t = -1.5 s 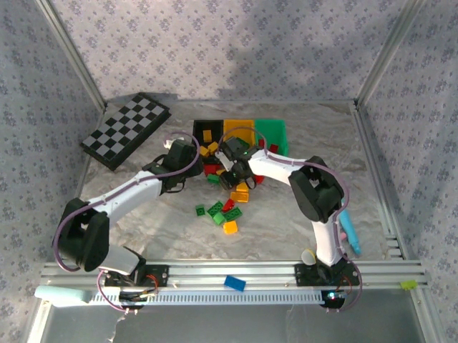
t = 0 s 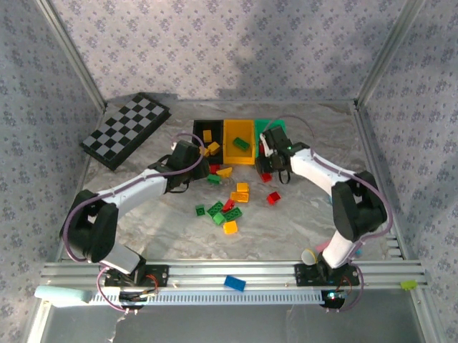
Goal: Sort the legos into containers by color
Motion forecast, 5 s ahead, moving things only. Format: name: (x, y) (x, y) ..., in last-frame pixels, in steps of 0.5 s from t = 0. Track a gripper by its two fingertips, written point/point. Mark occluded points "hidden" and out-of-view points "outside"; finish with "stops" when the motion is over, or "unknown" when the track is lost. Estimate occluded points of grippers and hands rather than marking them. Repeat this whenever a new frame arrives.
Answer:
red lego brick: (266, 177) hidden hidden hidden (270, 143) hidden hidden (271, 142) stops
robot's right gripper: (260, 166)/(272, 164) (265, 186)/(278, 183) (260, 176)/(269, 174) (263, 172)/(269, 171) (267, 141)/(276, 140) (263, 162)/(276, 160) (270, 201)/(284, 198) (268, 203)/(281, 201) (266, 202)/(275, 200) (268, 166)/(278, 165) (265, 137)/(274, 137)

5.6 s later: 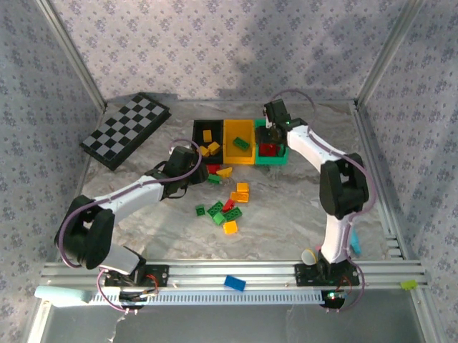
narrow red lego piece: (228, 205) (228, 205) (228, 205) hidden (223, 204) hidden hidden hidden hidden hidden (272, 194)
long green lego brick: (215, 209) (215, 209) (215, 209) (214, 209) (211, 209) (211, 209) (214, 209) (217, 207) (228, 189) (247, 182) (262, 194)
robot's left gripper: (190, 175)/(204, 171) (190, 175)/(204, 171) (190, 175)/(204, 171) (189, 178)/(203, 175) (187, 179)/(201, 175) (186, 180)/(200, 176) (186, 180)/(200, 176) (186, 179)/(200, 175) (188, 179)/(202, 176) (218, 186)/(229, 182) (217, 183)/(228, 178)
robot's right gripper: (260, 137)/(273, 136) (245, 178)/(257, 174) (229, 206)/(240, 201) (221, 207)/(233, 203) (216, 202)/(229, 198) (211, 203)/(225, 197) (216, 205)/(227, 201) (220, 203)/(226, 200) (227, 186)/(233, 184) (242, 173)/(248, 172) (268, 192)/(276, 190)

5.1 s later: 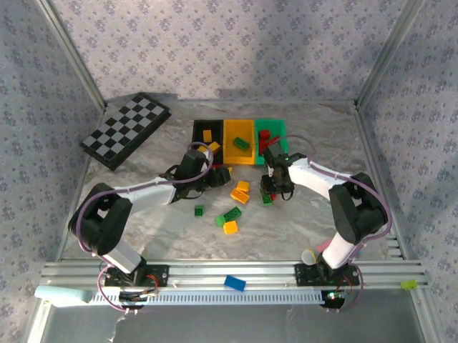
narrow red lego piece: (272, 194) (273, 194) (273, 194) hidden hidden hidden (276, 151) hidden (276, 151) hidden hidden
long green lego brick: (266, 197) (266, 197) (266, 197) (266, 197) (266, 197) (266, 197) hidden hidden (239, 143) (238, 147) (237, 152)
robot's left gripper: (218, 181)/(229, 176) (218, 181)/(229, 177) (218, 180)/(229, 176) (220, 179)/(231, 175) (221, 180)/(232, 176) (218, 178)/(230, 174) (209, 180)/(221, 176) (200, 182)/(213, 178) (200, 183)/(212, 179) (208, 183)/(221, 179) (209, 181)/(222, 178)
robot's right gripper: (267, 191)/(277, 190) (269, 189)/(279, 189) (270, 190)/(276, 190) (273, 139)/(279, 140) (268, 141)/(280, 141) (264, 193)/(276, 190) (260, 200)/(272, 197) (259, 192)/(265, 191) (244, 140)/(252, 139) (241, 159)/(252, 156) (238, 184)/(251, 181)

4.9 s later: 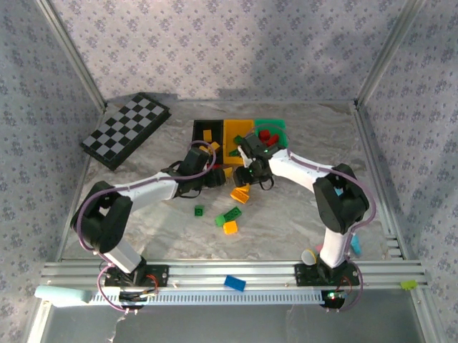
yellow square lego brick: (243, 186) (242, 187) (238, 186) (234, 182) hidden (208, 136) (208, 136) (208, 136) hidden hidden hidden
robot's left gripper: (209, 181)/(222, 178) (208, 183)/(221, 179) (204, 183)/(217, 180) (201, 185)/(214, 182) (200, 191)/(213, 187) (224, 178)/(238, 179) (238, 183)/(251, 193) (234, 194)/(245, 204) (238, 195)/(243, 200) (216, 151)/(222, 154) (205, 143)/(219, 146)
robot's right gripper: (239, 183)/(252, 180) (233, 186)/(245, 183) (233, 190)/(243, 188) (225, 172)/(232, 170) (207, 139)/(219, 136) (228, 141)/(240, 138) (268, 148)/(281, 148) (270, 145)/(284, 145) (271, 148)/(284, 148) (269, 152)/(282, 152) (253, 162)/(266, 160)

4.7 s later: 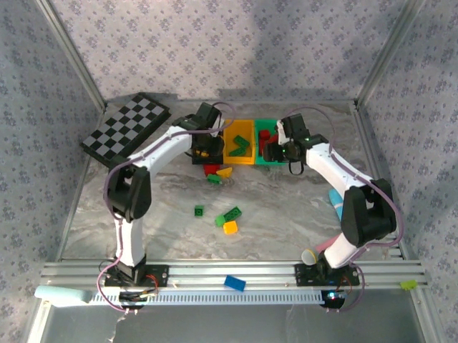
yellow square lego brick: (230, 227) (230, 227) (230, 227) hidden hidden hidden (205, 143) stops
light green square lego: (220, 221) (220, 221) (220, 221) (220, 221) (219, 219) (215, 213) stops
robot's left gripper: (212, 148)/(218, 149) (200, 143)/(219, 147) (190, 147)/(210, 148) (186, 151)/(206, 151) (182, 155)/(203, 155) (174, 165)/(194, 162) (166, 172)/(186, 167) (170, 173)/(189, 168) (175, 173)/(193, 168) stops
robot's right gripper: (266, 155)/(280, 155) (240, 174)/(252, 171) (226, 225)/(237, 215) (226, 235)/(239, 225) (225, 233)/(233, 227) (213, 175)/(222, 170) (205, 138)/(216, 134) (211, 153)/(223, 147) (217, 171)/(228, 165) (213, 170)/(224, 165) (214, 174)/(224, 168)

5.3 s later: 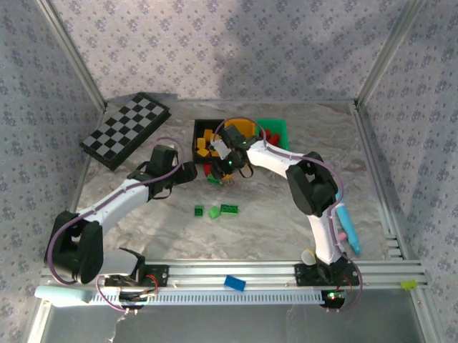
curved yellow lego piece: (226, 174) (232, 183) (233, 184) hidden hidden hidden hidden (210, 141) stops
narrow green lego piece: (214, 179) (214, 179) (214, 179) (214, 179) (214, 179) hidden hidden (219, 164) (234, 141) stops
robot's left gripper: (174, 175)/(192, 170) (174, 175)/(192, 170) (174, 175)/(192, 170) (174, 176)/(192, 170) (173, 179)/(191, 173) (174, 189)/(192, 184) (179, 200)/(197, 196) (180, 204)/(197, 200) (186, 211)/(203, 208) (192, 210)/(209, 208) (193, 210)/(206, 210)
robot's right gripper: (215, 175)/(225, 169) (224, 189)/(235, 183) (228, 186)/(232, 183) (212, 146)/(217, 143) (211, 152)/(221, 147) (210, 178)/(219, 171) (213, 183)/(219, 178) (217, 178)/(221, 176) (231, 143)/(240, 141) (235, 150)/(246, 147) (239, 148)/(250, 144)

